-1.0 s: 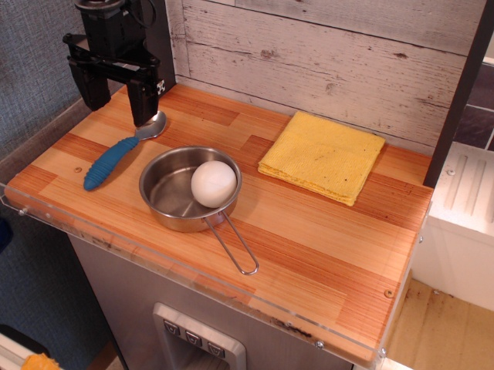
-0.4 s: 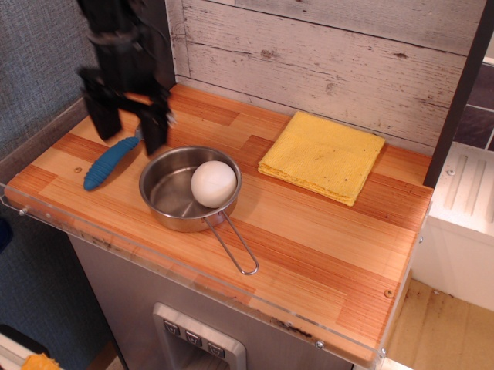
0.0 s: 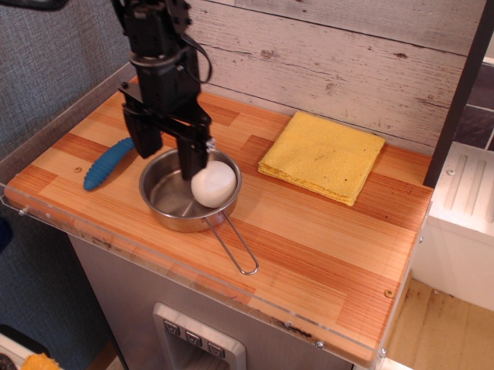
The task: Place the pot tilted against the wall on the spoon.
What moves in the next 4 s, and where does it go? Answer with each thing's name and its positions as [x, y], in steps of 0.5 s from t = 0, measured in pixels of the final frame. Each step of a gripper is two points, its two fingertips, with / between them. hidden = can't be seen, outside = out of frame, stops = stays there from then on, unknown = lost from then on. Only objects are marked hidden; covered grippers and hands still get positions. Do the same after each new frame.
small steel pot: [191, 191] [191, 191] [190, 193] [201, 191] [206, 186] [205, 178] [197, 147] [103, 133] [73, 144]
white egg: [214, 183] [213, 183] [208, 181] [215, 176] [211, 158] hidden [195, 116] [206, 120] hidden
black robot gripper: [149, 156]/[192, 178] [165, 170]/[207, 193] [175, 190]/[218, 211] [192, 194]/[223, 210] [193, 183]/[216, 193] [170, 140]/[194, 149] [177, 134]/[201, 143] [189, 140]/[214, 149] [181, 144]/[221, 160]

